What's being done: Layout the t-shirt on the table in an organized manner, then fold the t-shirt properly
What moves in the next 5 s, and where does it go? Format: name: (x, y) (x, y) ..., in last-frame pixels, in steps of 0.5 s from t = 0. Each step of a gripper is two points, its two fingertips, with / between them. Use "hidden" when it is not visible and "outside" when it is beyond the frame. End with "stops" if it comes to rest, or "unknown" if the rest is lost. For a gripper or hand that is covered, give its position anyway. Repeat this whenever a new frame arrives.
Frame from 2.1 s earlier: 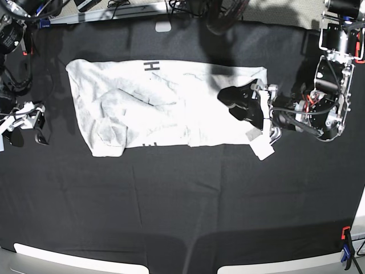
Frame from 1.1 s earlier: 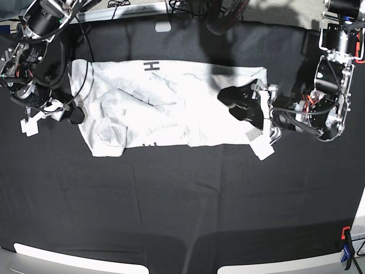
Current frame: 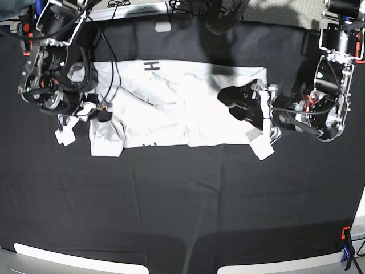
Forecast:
white printed t-shirt: (165, 104) (129, 122) (126, 128) (145, 132) (152, 134) (153, 131) (153, 131) stops
robot's left gripper: (233, 107)/(224, 95) (233, 107)/(224, 95) (219, 109)/(210, 97) (214, 111)/(205, 99) stops
robot's right gripper: (106, 118)/(105, 117) (63, 138)/(62, 138) (79, 145)/(77, 145) (116, 162)/(114, 162) (161, 162)/(159, 162) (179, 181)/(171, 182) (119, 174)/(108, 175) (116, 151)/(93, 153) (138, 146)/(117, 149) (216, 123)/(195, 133) (223, 133)/(201, 149)

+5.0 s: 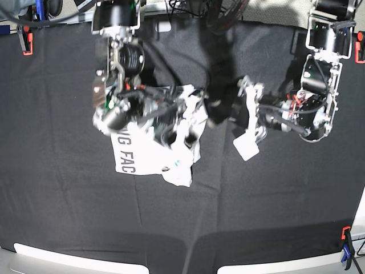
white printed t-shirt: (156, 131) (156, 131) (156, 131) (157, 131) (158, 131) (159, 132) (159, 132) (159, 132) (159, 132) (159, 131) (162, 126)
robot's left gripper: (216, 109)/(207, 97) (216, 110)/(207, 97) (215, 110)/(206, 97) (215, 110)/(206, 97) (212, 136)/(203, 123) (158, 137)/(147, 123) (152, 121)/(138, 107) (137, 103)/(137, 103) (143, 86)/(143, 86) (153, 98)/(153, 98) (189, 101)/(189, 101)
robot's right gripper: (225, 128)/(203, 144) (176, 167)/(152, 173) (195, 176)/(174, 180) (222, 180)/(201, 186) (233, 204)/(212, 213) (149, 212)/(128, 216) (137, 214)/(135, 214) (138, 201)/(137, 202) (157, 172)/(157, 172) (144, 178)/(144, 178) (150, 155)/(150, 155)

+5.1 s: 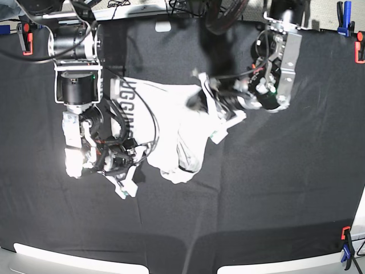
white printed t-shirt: (163, 125) (163, 125) (162, 125) (160, 126) (156, 130) (153, 126) (150, 121) (151, 118) stops
robot's left gripper: (192, 106)/(192, 106) (180, 102)/(180, 102) (190, 103)/(190, 103) (193, 106)/(193, 106) (200, 131)/(200, 131) (200, 138)/(200, 138) (190, 138)/(190, 138) (199, 143)/(199, 143) (201, 166)/(201, 166) (233, 148)/(214, 138) (273, 147)/(253, 135)
robot's right gripper: (149, 155)/(149, 155) (149, 157)/(148, 157) (149, 152)/(149, 152) (128, 146)/(128, 146) (120, 134)/(120, 134) (109, 115)/(109, 115) (122, 90)/(122, 90) (124, 91)/(124, 91) (126, 112)/(121, 115) (125, 119)/(110, 128) (75, 104)/(59, 109)

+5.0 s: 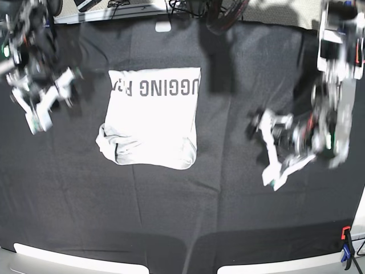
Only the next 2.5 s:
robot's left gripper: (276, 146)/(256, 133) (310, 97)/(285, 85) (324, 6)/outside outside outside outside
robot's right gripper: (73, 100)/(57, 105) (73, 44)/(57, 52) outside outside outside outside

